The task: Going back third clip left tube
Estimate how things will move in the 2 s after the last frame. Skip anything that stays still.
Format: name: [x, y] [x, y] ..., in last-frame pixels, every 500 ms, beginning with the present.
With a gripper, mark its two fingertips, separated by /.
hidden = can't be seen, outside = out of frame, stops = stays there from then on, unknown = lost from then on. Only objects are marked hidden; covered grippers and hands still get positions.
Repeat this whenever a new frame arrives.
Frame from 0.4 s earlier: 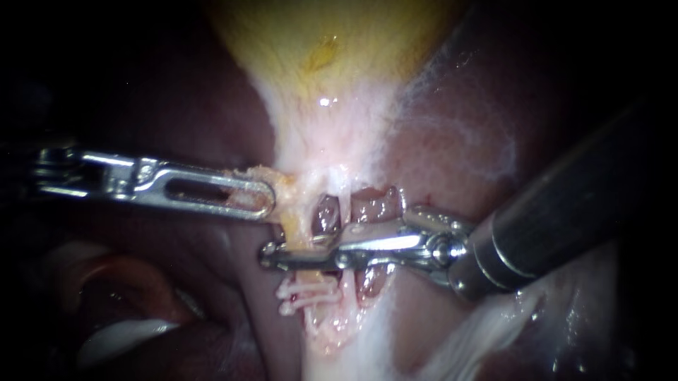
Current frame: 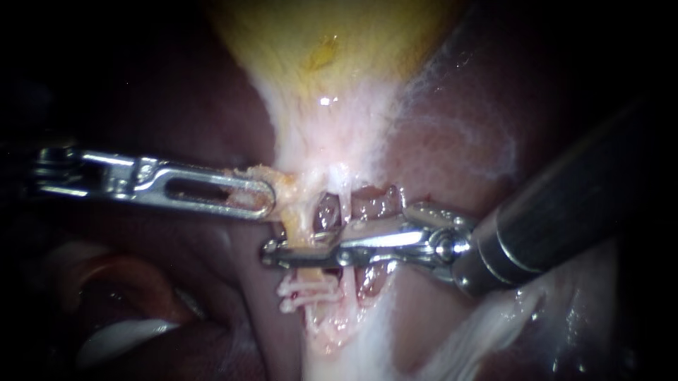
white surgical clip: [298, 252] [296, 246] [295, 246] [293, 242] [309, 242]
left gripper: [275, 202]/[272, 193] [275, 200]/[272, 190] [272, 201]/[269, 192] [269, 196]/[266, 186] [296, 190]/[292, 181]
right gripper: [266, 246]/[263, 258] [276, 224]/[269, 269] [345, 196]/[341, 252] [420, 182]/[421, 247] [420, 184]/[421, 249]

